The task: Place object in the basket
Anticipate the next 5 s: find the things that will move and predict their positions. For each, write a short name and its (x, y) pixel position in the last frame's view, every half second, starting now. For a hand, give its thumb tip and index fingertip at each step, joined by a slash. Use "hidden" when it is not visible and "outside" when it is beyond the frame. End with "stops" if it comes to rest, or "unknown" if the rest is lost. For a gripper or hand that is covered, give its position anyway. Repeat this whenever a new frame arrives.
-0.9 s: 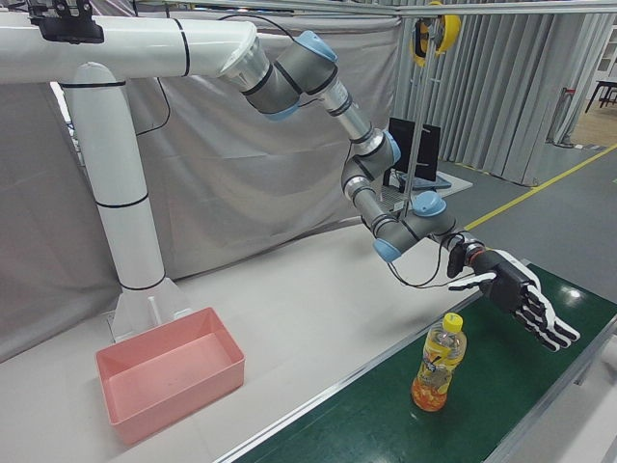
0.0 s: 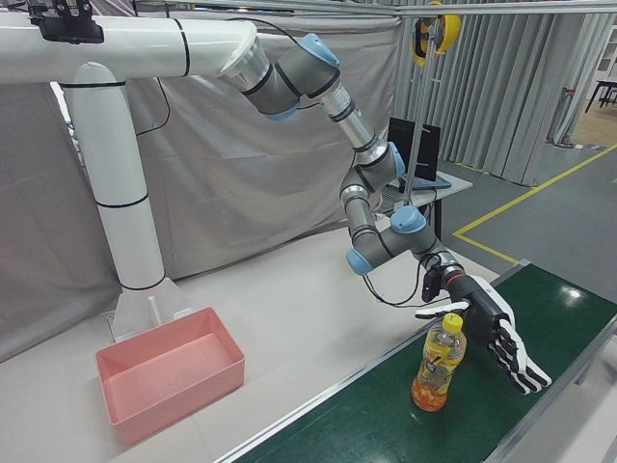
orange drink bottle with yellow cap: (439, 365) (439, 365) (439, 365) (422, 356) (395, 345) (314, 337) (233, 330) (183, 326) (182, 331) (184, 345) (185, 353)
five-fingered robot hand: (416, 314)/(550, 382) (404, 324)/(536, 397) (391, 334)/(522, 413) (384, 336)/(461, 384) (372, 334)/(388, 347) (296, 316)/(300, 338) (220, 298)/(213, 329) (173, 289)/(159, 325) (171, 291)/(156, 330) (166, 290)/(146, 347) (163, 289)/(141, 357)

